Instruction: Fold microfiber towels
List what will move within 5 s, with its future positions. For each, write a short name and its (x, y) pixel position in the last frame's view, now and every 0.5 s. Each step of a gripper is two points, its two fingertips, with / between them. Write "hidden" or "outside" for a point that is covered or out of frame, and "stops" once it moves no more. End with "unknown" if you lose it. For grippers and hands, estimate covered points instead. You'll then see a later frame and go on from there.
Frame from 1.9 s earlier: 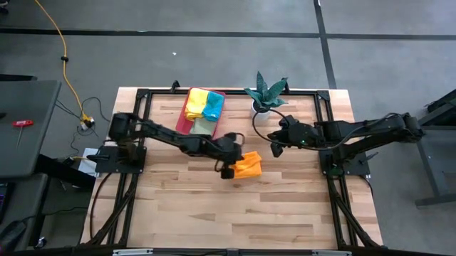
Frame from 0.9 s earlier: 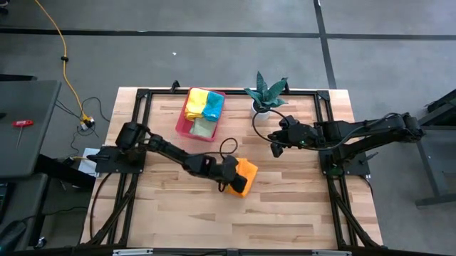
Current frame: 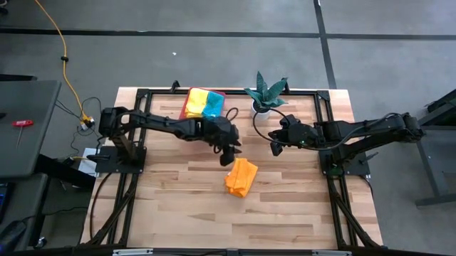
orange microfiber towel: (241, 177) (241, 177) (241, 177) (240, 178) (236, 168) (217, 140) (194, 118) (191, 115) (191, 118) (190, 116) (189, 126)
robot's left gripper: (240, 147)/(241, 152) (242, 147)/(242, 159) (243, 154)/(243, 166) (240, 161)/(240, 171) (239, 164)/(239, 164) (215, 132)/(215, 132) (189, 109)/(189, 110) (189, 107)/(189, 107) (190, 111)/(190, 111) (191, 108)/(191, 108) (196, 108)/(196, 108)

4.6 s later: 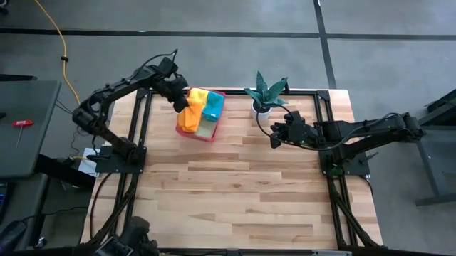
orange microfiber towel: (190, 116) (189, 129) (188, 142) (193, 133) (197, 123) (197, 119) (195, 118) stops
robot's left gripper: (188, 106)/(188, 106) (197, 109)/(197, 109) (185, 130)/(185, 130) (191, 126)/(191, 126) (195, 112)/(195, 112) (187, 109)/(187, 109) (189, 113)/(189, 113) (192, 106)/(192, 107) (196, 103)/(198, 108) (194, 86)/(197, 94) (189, 106)/(189, 106)

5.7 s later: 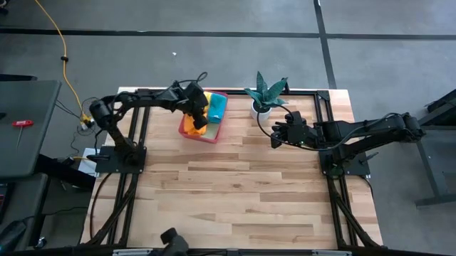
robot's left gripper: (203, 115)/(203, 115) (204, 113)/(204, 113) (196, 96)/(196, 96) (195, 138)/(195, 138) (184, 141)/(184, 141) (183, 148)/(183, 148) stops
robot's right gripper: (272, 127)/(272, 127) (272, 128)/(272, 128) (272, 128)/(272, 128) (271, 130)/(271, 130) (262, 137)/(262, 136) (262, 146)/(262, 146) (267, 154)/(267, 154) (286, 144)/(286, 144) (288, 154)/(288, 154) stops

